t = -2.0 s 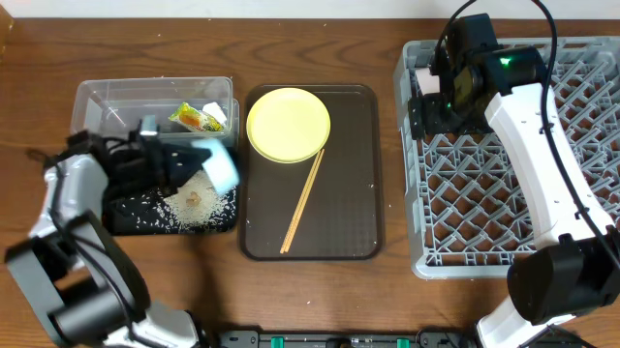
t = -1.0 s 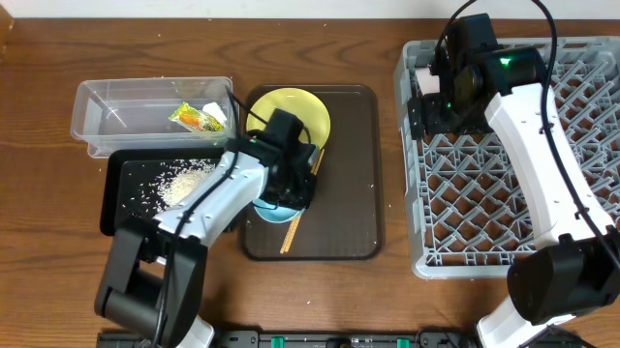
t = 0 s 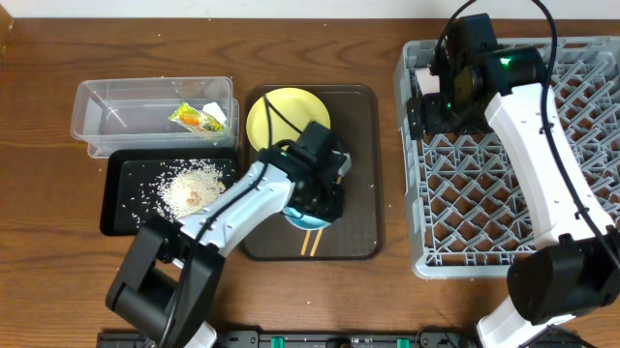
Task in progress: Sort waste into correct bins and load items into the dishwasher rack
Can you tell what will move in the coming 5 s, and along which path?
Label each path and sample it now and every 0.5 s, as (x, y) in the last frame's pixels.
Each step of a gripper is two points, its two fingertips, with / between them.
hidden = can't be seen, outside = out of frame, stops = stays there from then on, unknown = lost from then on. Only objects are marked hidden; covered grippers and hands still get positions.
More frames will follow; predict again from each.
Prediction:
light blue bowl: (308, 202) (307, 201) (306, 200) (308, 198) (341, 167) (447, 87) (511, 88) (530, 93) (526, 97) hidden hidden
robot's left gripper: (329, 209)/(342, 213) (259, 175)/(283, 177) (179, 188)/(206, 176) stops
robot's right gripper: (412, 129)/(463, 125) (389, 130)/(436, 124) (325, 164)/(359, 152) (330, 191)/(334, 190) (357, 162)/(357, 162) (516, 77)/(516, 77) (553, 85)/(553, 85) (549, 96)/(549, 96) (544, 102)/(544, 102) (521, 120)/(528, 119) (481, 134)/(499, 133)

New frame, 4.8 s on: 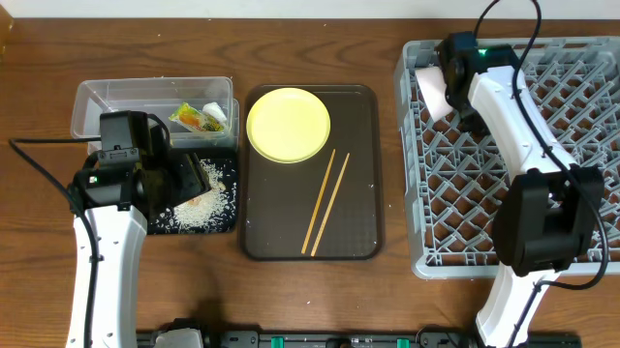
wooden chopstick: (330, 205) (330, 205) (330, 205) (330, 205) (333, 204) (339, 203) (373, 179) (423, 158) hidden hidden hidden
robot's right gripper: (500, 130)/(515, 129) (458, 118)/(493, 122) (353, 142)/(385, 139) (318, 191)/(343, 189) (327, 205)/(348, 205) (341, 207)/(341, 207) (368, 178)/(368, 178) (426, 160)/(426, 160) (433, 182)/(433, 182) (427, 184)/(440, 184) (392, 139)/(417, 137)

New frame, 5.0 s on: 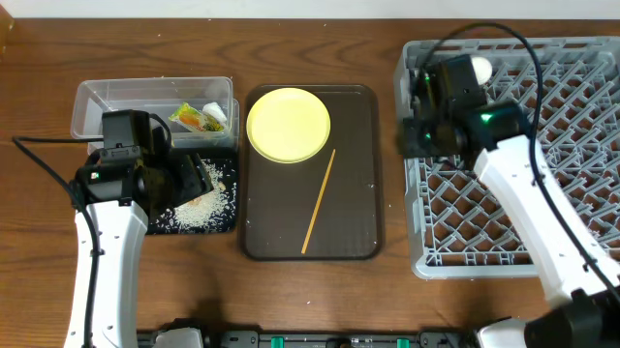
wooden chopstick: (318, 202) (318, 202) (322, 202) (343, 200) (364, 182) (402, 149) (425, 172) (428, 177) stops
robot's right gripper: (392, 139)/(417, 137) (313, 174)/(335, 167) (317, 200)/(333, 195) (343, 201)/(344, 201) (359, 184)/(359, 184) (412, 147)/(412, 147) (427, 173)/(427, 173) (422, 170)/(438, 171) (369, 100)/(390, 98) (316, 119)/(336, 115) (329, 132)/(329, 132)

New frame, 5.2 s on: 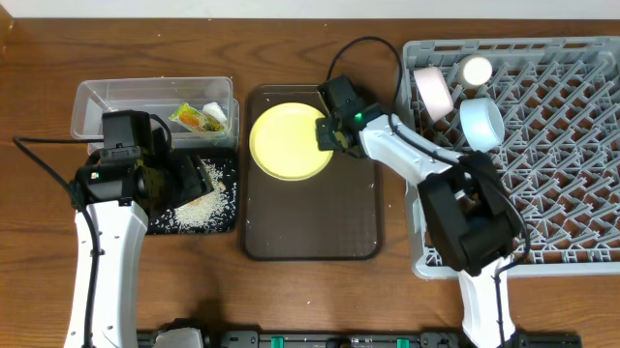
yellow plate: (293, 141) (360, 117) (443, 118) (483, 141) (478, 155) (479, 160) (474, 164) (470, 166) (470, 166) (468, 164) (455, 164)
robot's right gripper: (333, 135)/(333, 135) (397, 99)/(397, 99) (493, 100)/(493, 100) (531, 110)/(531, 110) (521, 119)/(521, 119) (523, 125)/(523, 125) (513, 134)/(513, 134) (443, 136)/(460, 131) (436, 120)/(446, 119) (523, 145)/(523, 145) (467, 150)/(467, 150)

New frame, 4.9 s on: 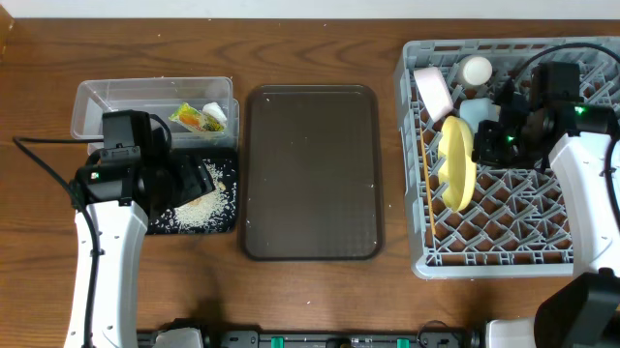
yellow plate: (457, 163) (448, 167) (441, 169) stops
robot's left gripper: (175, 193)/(210, 177) (175, 193)/(210, 177) (175, 193)/(210, 177) (211, 191)/(249, 187) (202, 216)/(242, 212) (186, 230)/(237, 229) stops
robot's right gripper: (470, 152)/(470, 152) (454, 145)/(456, 145) (452, 136)/(460, 137) (473, 142)/(494, 145) (464, 166)/(514, 175) (470, 187)/(524, 191) (465, 215)/(518, 219) (465, 215)/(518, 219) (473, 215)/(529, 220) (469, 199)/(526, 201) (465, 196)/(520, 198)

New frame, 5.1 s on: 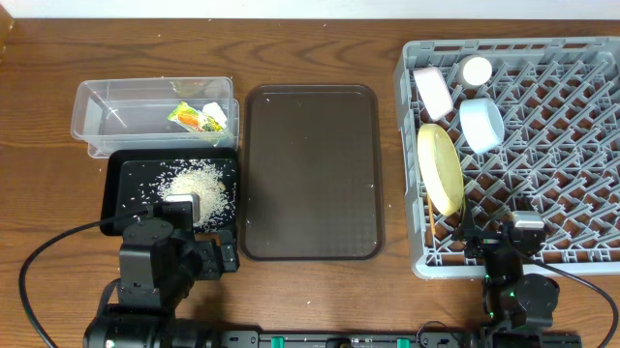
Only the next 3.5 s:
robot's left gripper: (185, 228)/(236, 228) (185, 228)/(236, 228) (185, 228)/(236, 228) (181, 231)/(232, 230) (176, 212)/(226, 209) (177, 198)/(227, 197) stops

